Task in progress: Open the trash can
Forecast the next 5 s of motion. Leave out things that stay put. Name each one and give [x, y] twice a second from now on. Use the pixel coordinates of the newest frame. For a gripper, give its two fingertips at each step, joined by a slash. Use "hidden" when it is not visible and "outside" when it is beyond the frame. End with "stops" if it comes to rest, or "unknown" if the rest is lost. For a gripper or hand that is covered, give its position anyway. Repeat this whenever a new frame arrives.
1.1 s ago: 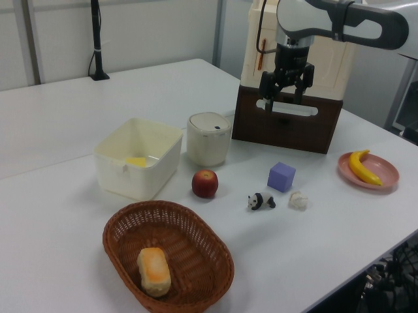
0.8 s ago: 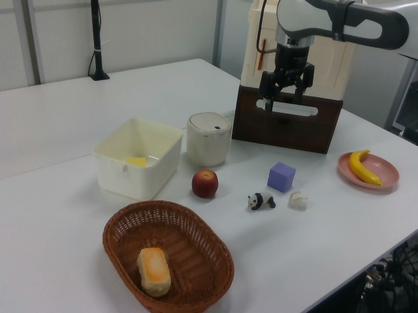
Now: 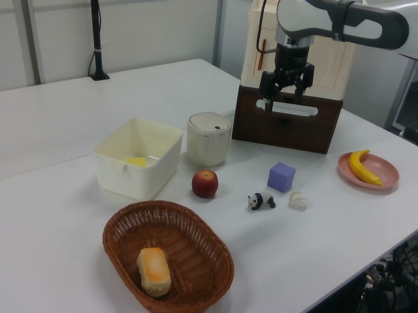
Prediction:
gripper: [296, 103]/[270, 110] [296, 103]/[270, 110] [296, 103]/[269, 111] [285, 110]/[274, 113] [271, 109]/[271, 109] [240, 111]/[239, 111] [224, 113]/[224, 113] [223, 117]/[223, 117] [222, 121]/[222, 121] [221, 122]/[220, 122] [220, 125]/[220, 125]

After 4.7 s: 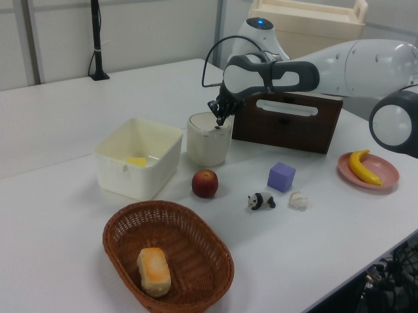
small cream trash can: [209, 139] [209, 139] [209, 139] [209, 139] [209, 139] [209, 139] [209, 137] [208, 130] stops
gripper: [220, 123]/[220, 124] [219, 125]/[219, 125] [218, 125]/[218, 125] [218, 125]/[218, 125] [218, 125]/[217, 125] [218, 125]/[218, 125] [219, 113]/[219, 113] [247, 93]/[235, 94] [278, 99]/[251, 104] [303, 93]/[275, 97] [302, 94]/[274, 98]

